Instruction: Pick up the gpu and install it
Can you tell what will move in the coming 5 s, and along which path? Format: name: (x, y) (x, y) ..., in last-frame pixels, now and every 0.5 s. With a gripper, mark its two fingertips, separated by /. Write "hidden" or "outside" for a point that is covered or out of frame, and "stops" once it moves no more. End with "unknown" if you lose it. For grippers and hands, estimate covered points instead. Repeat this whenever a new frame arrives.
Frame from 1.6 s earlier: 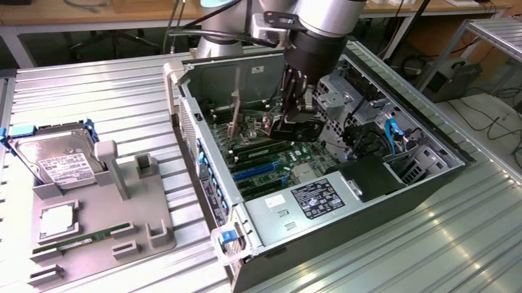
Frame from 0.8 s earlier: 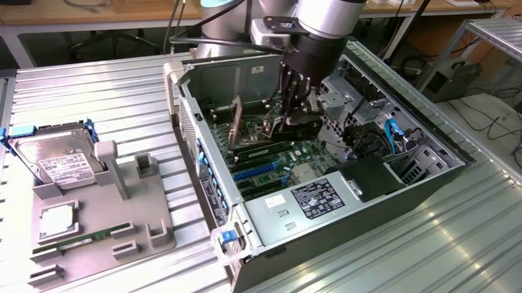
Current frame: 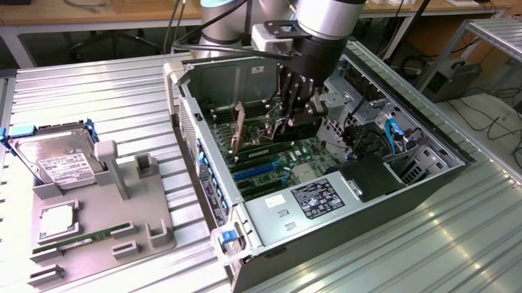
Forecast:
graphics card with black cooler: (278, 125) (279, 127) (278, 129) (276, 133) (273, 138) (272, 140) (272, 141) (272, 141) (269, 143) (265, 146) (262, 149)
gripper: (284, 124)/(287, 131) (284, 124)/(288, 131) (283, 126)/(287, 133) (280, 130)/(284, 137) (276, 135)/(280, 142) (275, 137)/(279, 143) (275, 137)/(279, 144) (275, 137)/(278, 144) (275, 137)/(279, 144) (271, 140)/(275, 146) (264, 145)/(268, 152)

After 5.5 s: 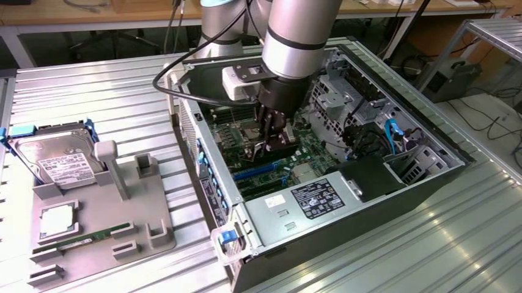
graphics card with black cooler: (259, 152) (259, 152) (258, 153) (258, 155) (258, 155) (258, 155) (257, 157) (257, 158) (256, 160) stops

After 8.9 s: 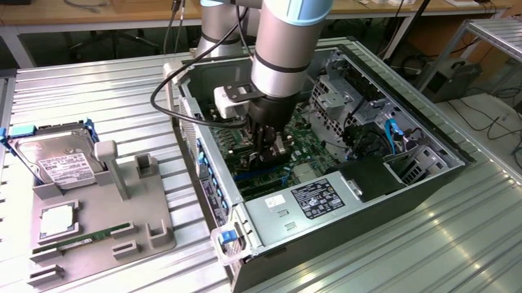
gripper: (257, 156)/(260, 163) (257, 156)/(260, 162) (256, 157)/(260, 164) (257, 144)/(263, 154) (256, 150)/(256, 151) stops

